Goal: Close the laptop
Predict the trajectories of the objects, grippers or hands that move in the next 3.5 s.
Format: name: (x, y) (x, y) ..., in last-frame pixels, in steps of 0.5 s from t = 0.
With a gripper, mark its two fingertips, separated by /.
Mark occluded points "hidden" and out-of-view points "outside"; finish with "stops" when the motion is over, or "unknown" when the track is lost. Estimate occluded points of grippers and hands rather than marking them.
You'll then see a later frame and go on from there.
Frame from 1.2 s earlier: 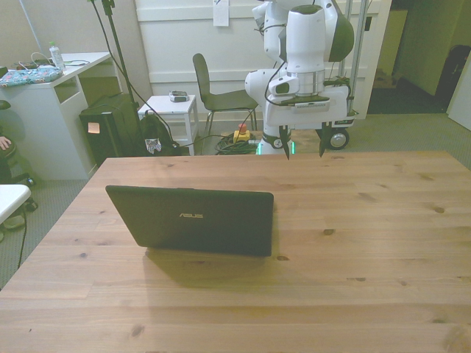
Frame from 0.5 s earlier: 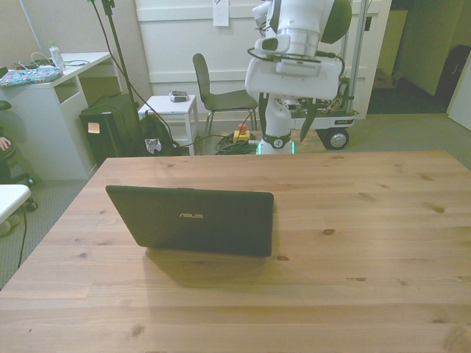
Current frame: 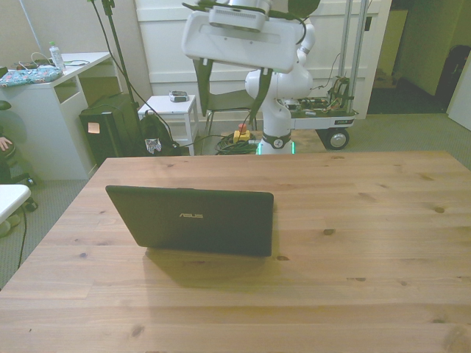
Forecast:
black ASUS laptop: (199, 220) (199, 220) (199, 220) (199, 220) (199, 220) (201, 215) (206, 209) (210, 215)
gripper: (208, 113)/(249, 121) (155, 143)/(201, 150) (135, 200)/(181, 207) (151, 216)/(197, 223) (173, 216)/(198, 219) (203, 196)/(212, 197) (232, 190)/(232, 190) (248, 193)/(248, 193)

